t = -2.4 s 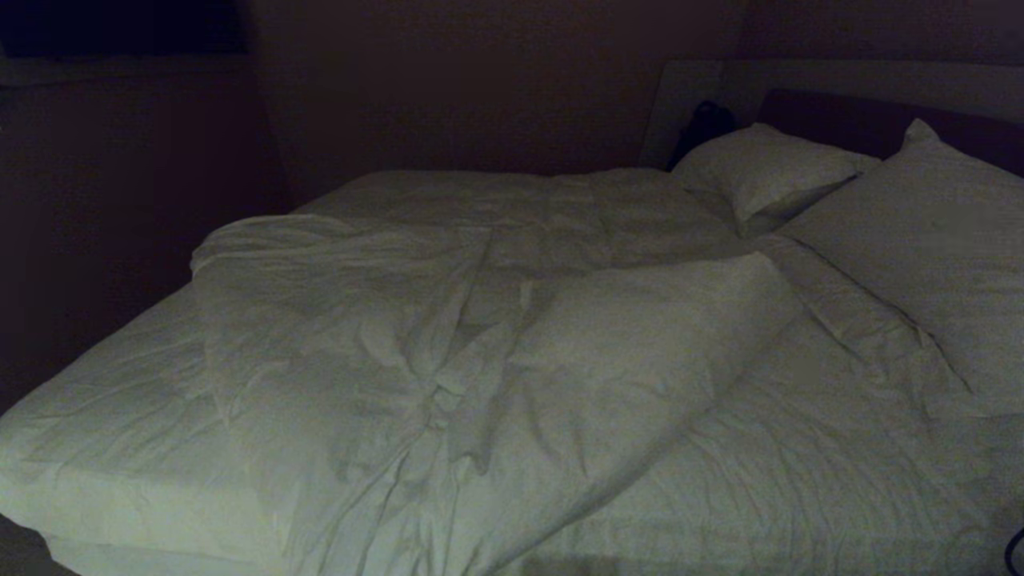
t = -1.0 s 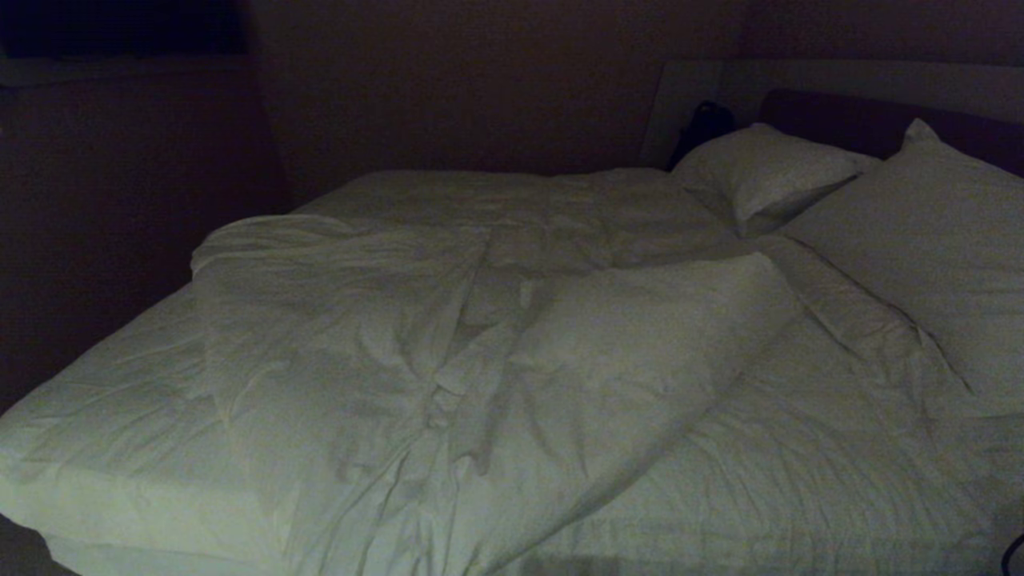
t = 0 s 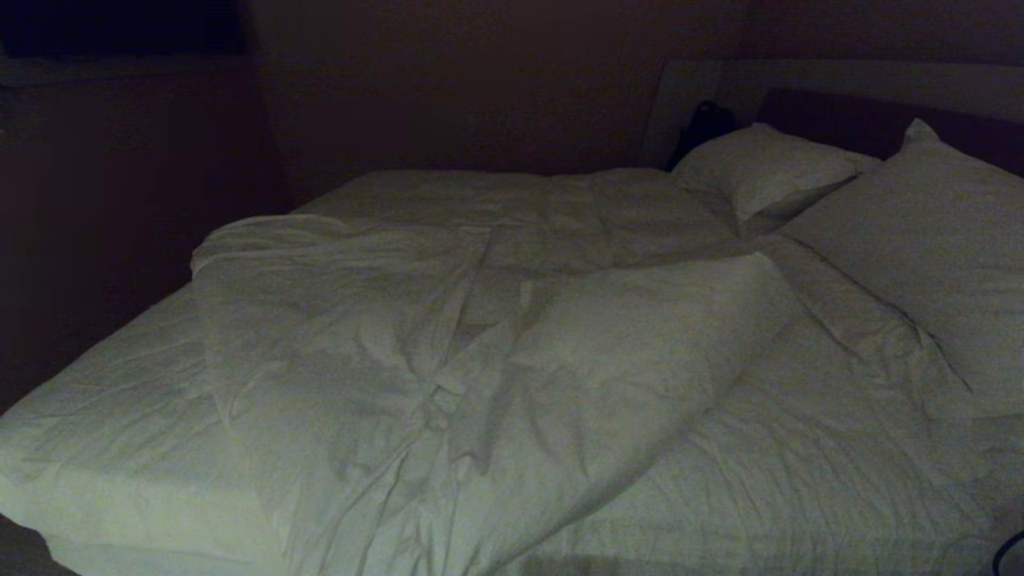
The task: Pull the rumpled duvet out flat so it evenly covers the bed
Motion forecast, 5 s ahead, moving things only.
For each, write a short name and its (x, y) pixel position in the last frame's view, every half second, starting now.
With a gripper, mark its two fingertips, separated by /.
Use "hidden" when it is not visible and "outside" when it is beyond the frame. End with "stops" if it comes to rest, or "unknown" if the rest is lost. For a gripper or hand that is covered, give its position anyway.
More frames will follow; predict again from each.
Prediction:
robot's right gripper: outside outside outside outside outside outside outside outside/(770, 466) outside outside outside

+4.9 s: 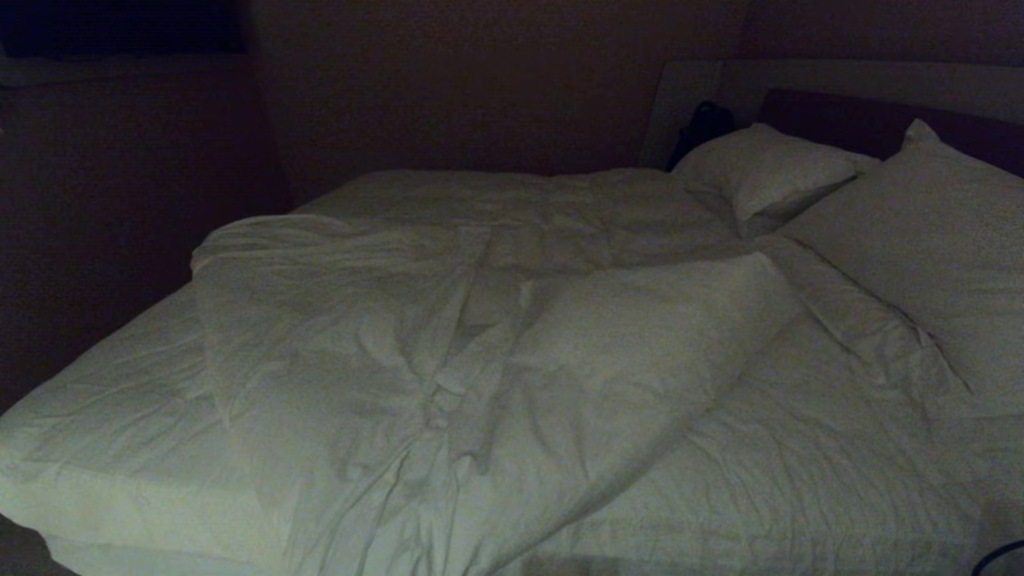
robot's right gripper: outside outside outside outside outside outside (994, 406)/(994, 406) (938, 313)/(938, 313) (877, 322)/(877, 322) (833, 325)/(833, 326) (788, 331)/(788, 331)

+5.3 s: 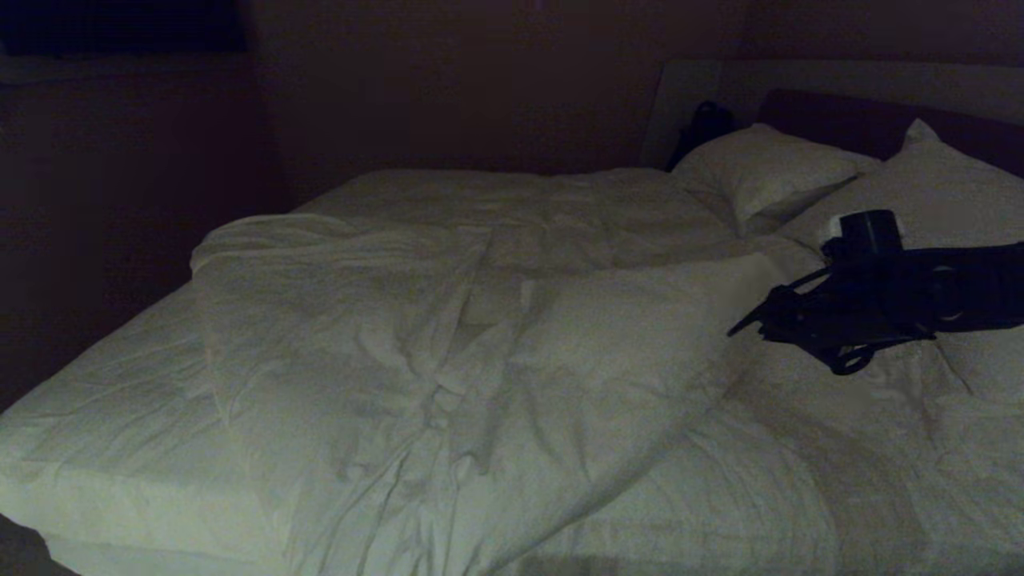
robot's right gripper: (757, 328)/(758, 328) (731, 326)/(731, 326) (715, 312)/(715, 312) (684, 308)/(684, 308) (663, 313)/(663, 313) (651, 330)/(651, 330) (652, 333)/(652, 333) (636, 334)/(663, 339) (611, 348)/(657, 353) (602, 369)/(653, 372) (603, 384)/(653, 386)

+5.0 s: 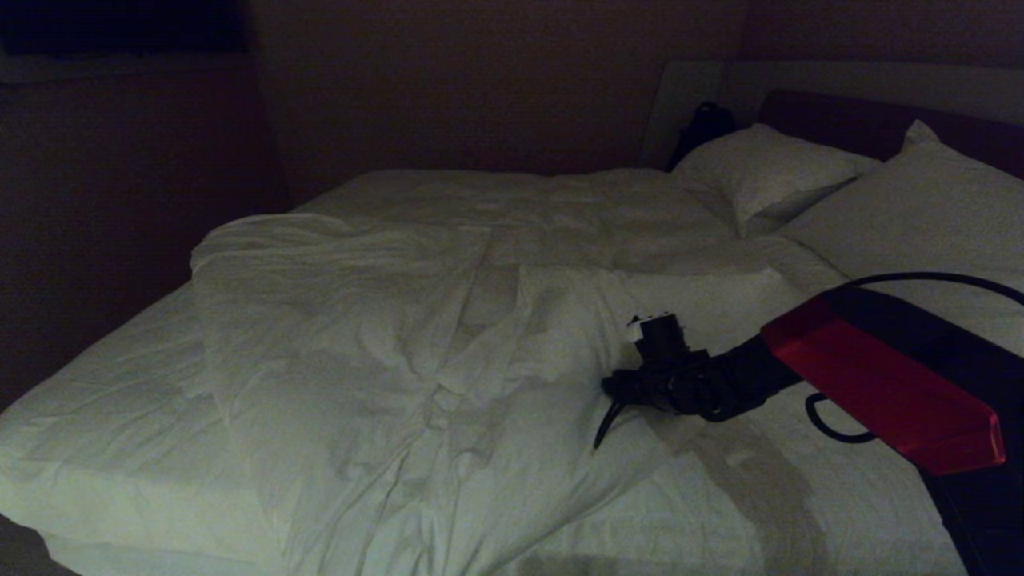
robot's right gripper: (603, 384)/(653, 386) (618, 386)/(637, 387) (631, 373)/(631, 373) (673, 350)/(673, 350) (722, 370)/(723, 370) (674, 342)/(674, 342) (625, 341)/(625, 341) (591, 338)/(601, 337) (566, 360)/(606, 355) (563, 395)/(609, 387) (566, 412)/(612, 403)

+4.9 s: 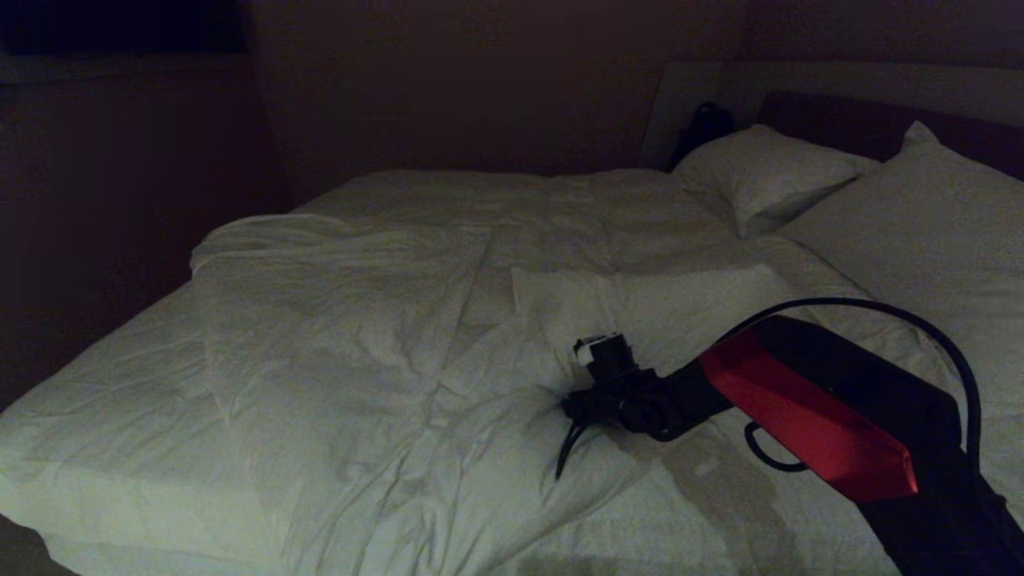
white rumpled duvet: (478, 368) (479, 368) (480, 367) (483, 366) (487, 372) (494, 380) (498, 386) (502, 392) stops
robot's right gripper: (565, 409)/(611, 401) (575, 413)/(604, 407) (595, 397)/(597, 397) (620, 373)/(620, 373) (662, 390)/(662, 390) (702, 430)/(702, 430) (735, 466)/(735, 466) (752, 501)/(752, 501) (720, 482)/(765, 484) (702, 417)/(765, 420) (664, 283)/(721, 290)

